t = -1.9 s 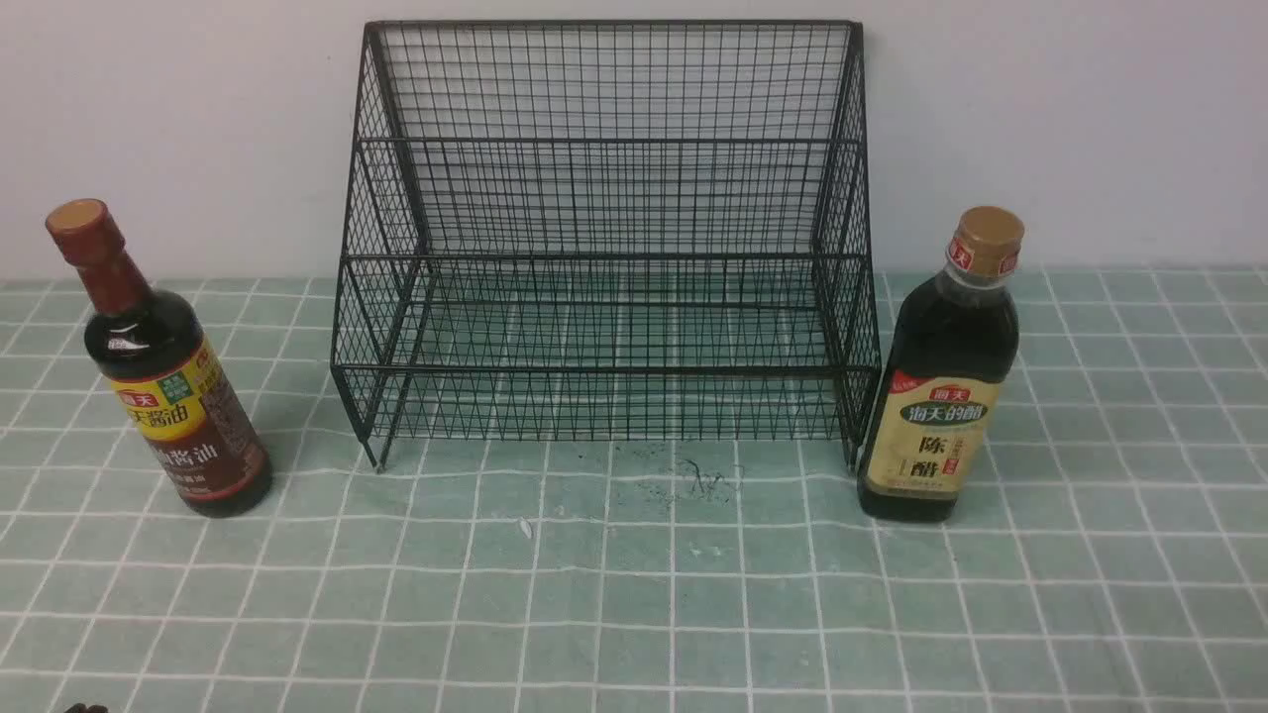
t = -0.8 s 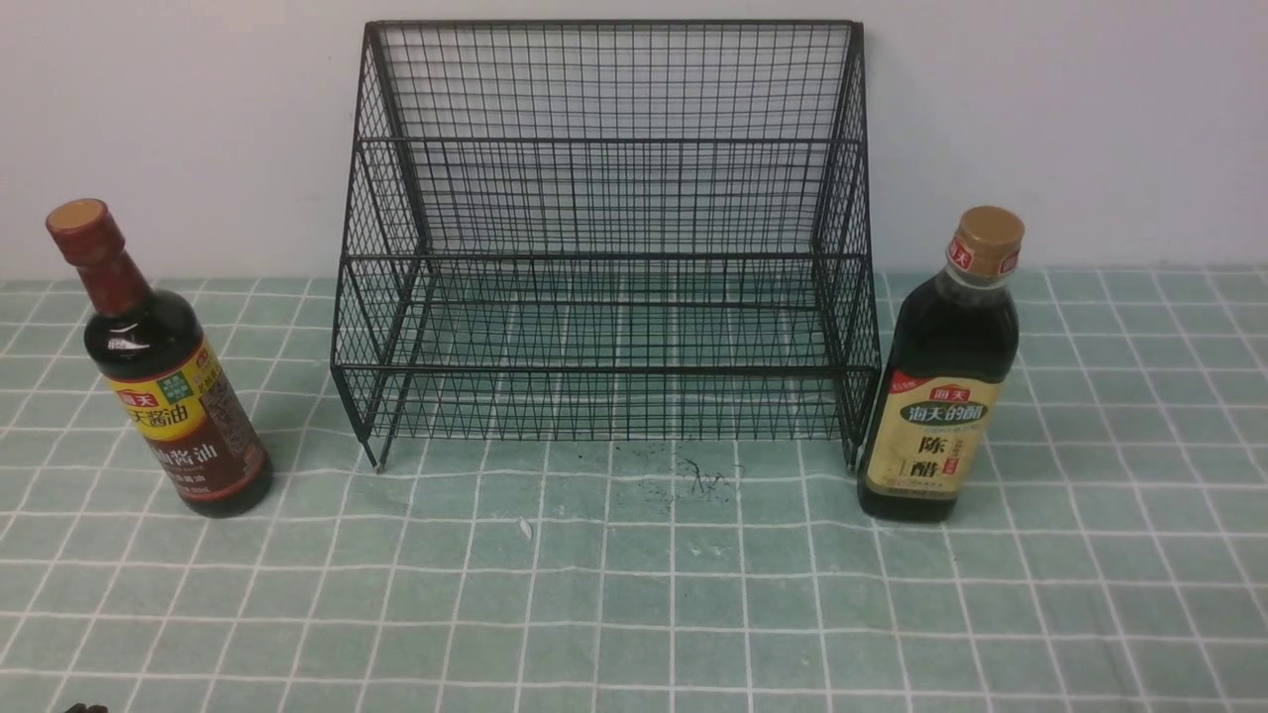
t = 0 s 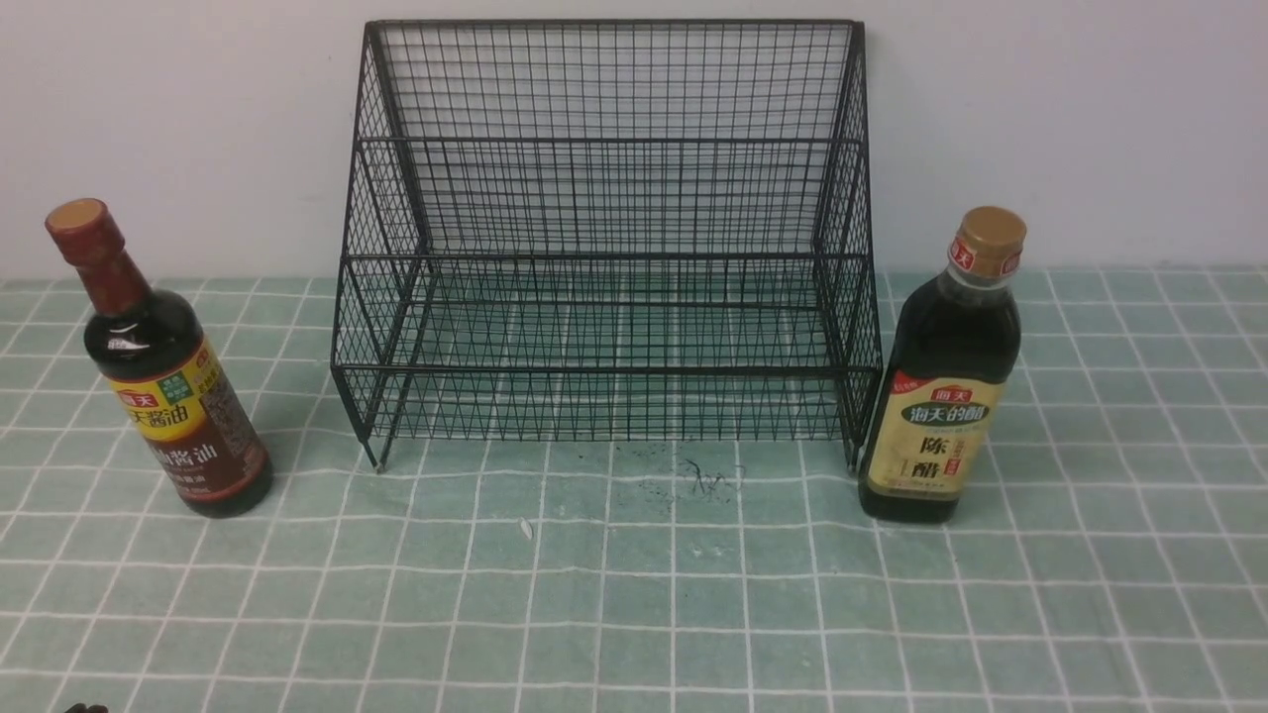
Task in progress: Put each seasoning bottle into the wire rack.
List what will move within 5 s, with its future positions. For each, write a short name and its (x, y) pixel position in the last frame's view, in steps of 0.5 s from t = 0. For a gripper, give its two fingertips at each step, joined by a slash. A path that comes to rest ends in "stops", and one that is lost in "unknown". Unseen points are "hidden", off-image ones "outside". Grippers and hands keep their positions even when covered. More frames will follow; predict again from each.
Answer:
vinegar bottle with beige label: (943, 372) (943, 372) (943, 372) (943, 372) (986, 376) (985, 155) (848, 174) (837, 209) (827, 244) (818, 271) (818, 271)
right gripper: outside outside (1032, 151)/(1062, 87) (958, 241)/(1005, 195) (985, 259)/(1025, 222) outside (880, 12)/(927, 2) (871, 23)/(912, 6) (863, 35)/(896, 9) outside outside

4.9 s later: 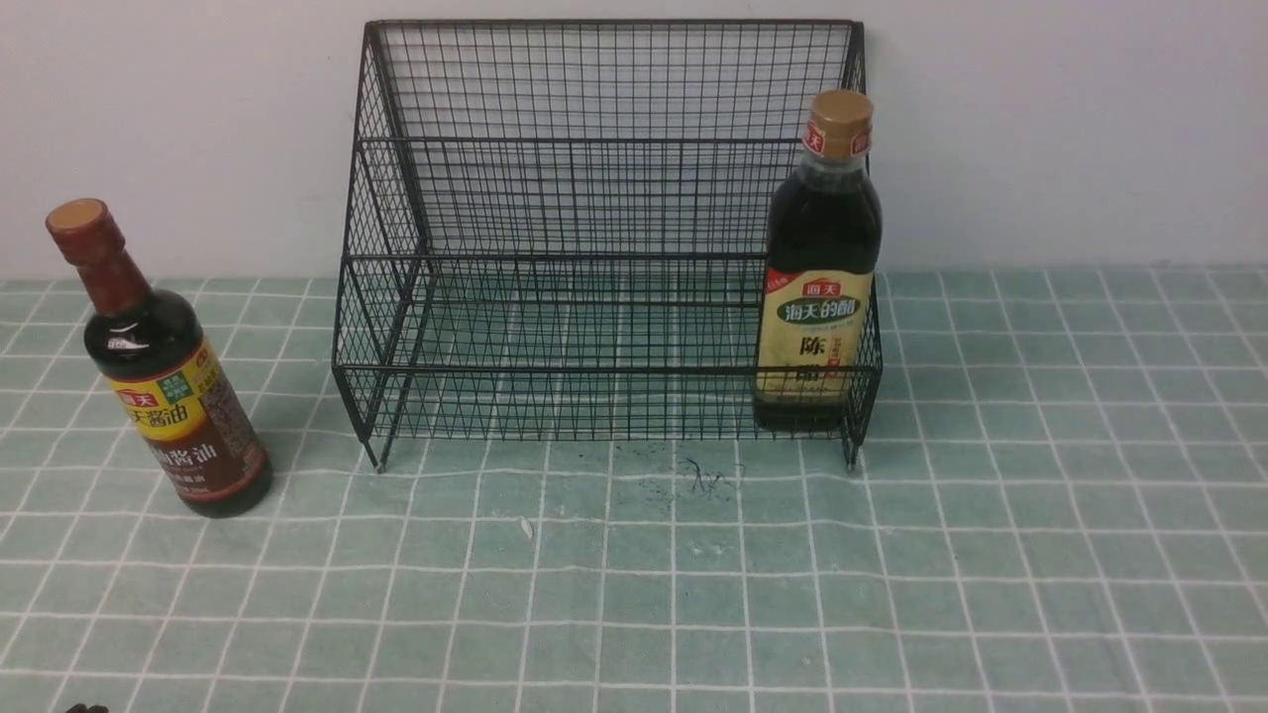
left gripper: outside outside outside outside outside outside outside outside outside (0, 257)/(99, 257) (9, 224)/(114, 216)

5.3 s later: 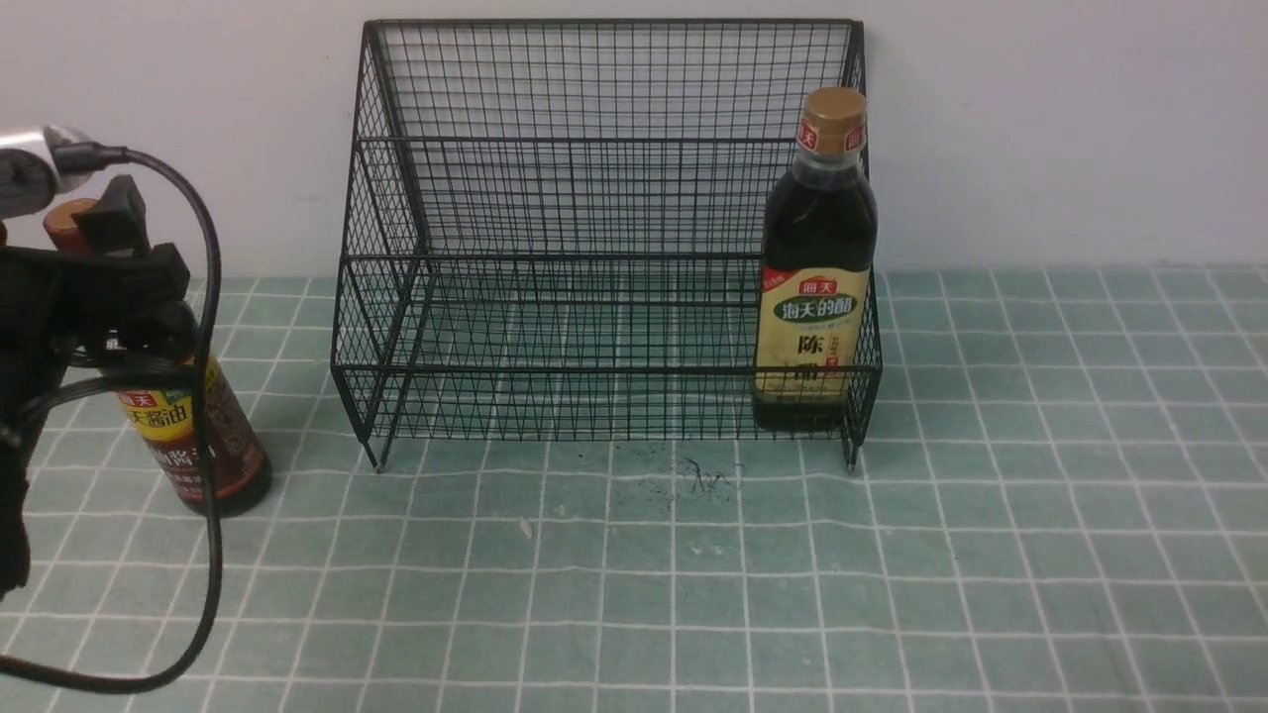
soy sauce bottle with red neck: (166, 372) (166, 372) (166, 372) (164, 318) (199, 177) (318, 72) (451, 142) (489, 212) stops
left gripper: (16, 198)/(125, 184) (28, 222)/(135, 198) (57, 243)/(131, 228) (70, 194)/(144, 179) (55, 99)/(135, 83) outside (418, 32)/(480, 25) (457, 115)/(513, 93) (460, 83)/(507, 40) outside outside

